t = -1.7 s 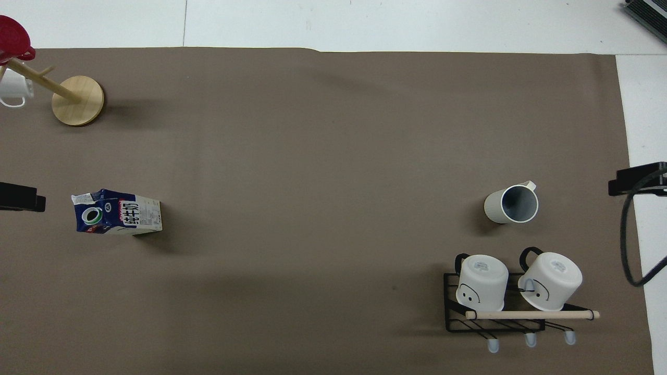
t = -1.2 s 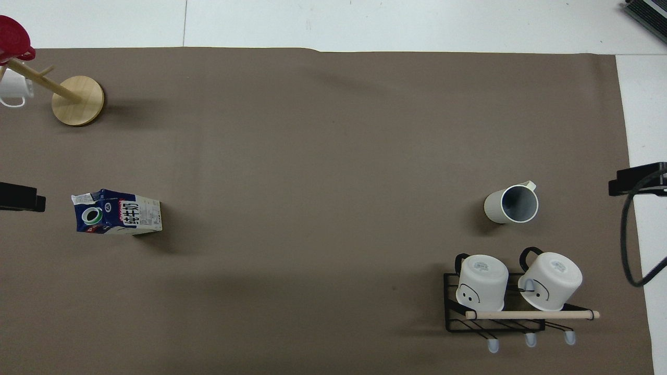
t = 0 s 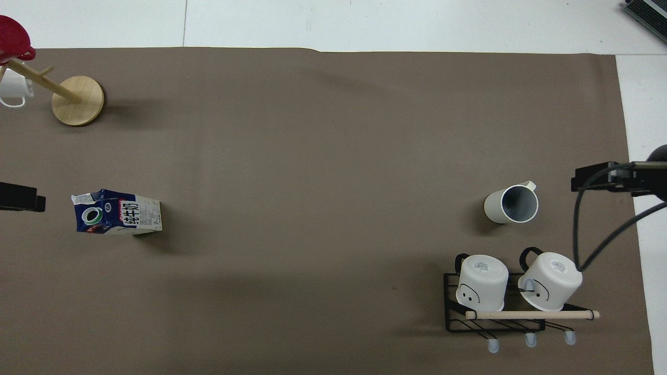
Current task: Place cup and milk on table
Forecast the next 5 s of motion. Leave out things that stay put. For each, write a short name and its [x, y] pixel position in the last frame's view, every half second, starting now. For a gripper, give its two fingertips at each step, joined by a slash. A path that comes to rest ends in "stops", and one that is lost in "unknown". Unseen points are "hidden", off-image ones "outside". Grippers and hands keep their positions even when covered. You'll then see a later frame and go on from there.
white cup with grey interior: [512, 204] [512, 204] [512, 204] [512, 204] [512, 204] [510, 200] [511, 190] [503, 181] [490, 179] hidden hidden
robot's right gripper: [633, 189]/[576, 185] [555, 191]/[509, 187] [521, 196]/[481, 193] [514, 197]/[476, 194] [513, 201]/[477, 198] [497, 200]/[490, 199] [494, 184]/[492, 183] [500, 170]/[498, 170] [443, 178]/[441, 177] [382, 196]/[380, 195] [333, 209]/[332, 208]

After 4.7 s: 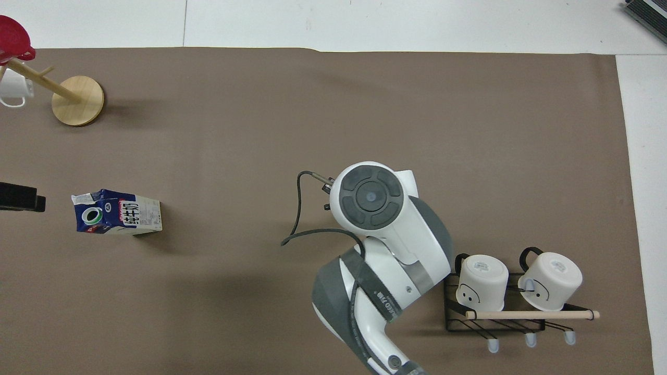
robot's left gripper: [38, 205]/outside [38, 205]/outside [38, 205]/outside [38, 205]/outside [37, 206]/outside [44, 213]/outside [80, 217]/[25, 220] [104, 216]/[55, 219] [117, 218]/[70, 221] [113, 216]/[77, 218] [110, 216]/[83, 217]
robot's right gripper: [353, 204]/[351, 203] [325, 206]/[324, 205] [318, 198]/[317, 197] [320, 198]/[318, 197] [322, 202]/[317, 198] [338, 205]/[306, 183] [389, 200]/[346, 178] [482, 190]/[430, 174] [555, 189]/[500, 175] [617, 191]/[559, 180] outside/[615, 187]

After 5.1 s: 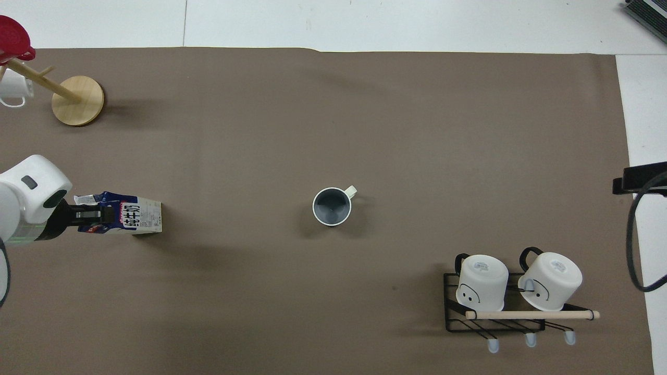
blue and white milk carton: [118, 214] [118, 214] [136, 198] [215, 200] [263, 212] [274, 213] stops
robot's left gripper: [109, 216]/[84, 217] [108, 215]/[85, 217] [125, 200]/[105, 203] [217, 203]/[196, 206] [260, 215]/[240, 217] [273, 213]/[253, 216] [283, 209]/[241, 215] [254, 198]/[203, 207] [154, 212]/[96, 219] [97, 214]/[38, 222] [74, 216]/[14, 226]
robot's right gripper: outside/[618, 186] [666, 196]/[606, 188] outside/[606, 186] [664, 192]/[603, 186] [660, 195]/[600, 188] stops

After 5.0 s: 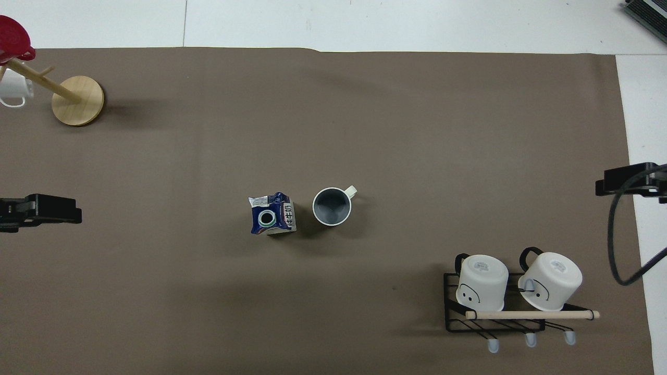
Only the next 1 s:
robot's left gripper: [76, 217]/[15, 226] [59, 200]/outside [50, 196]/outside

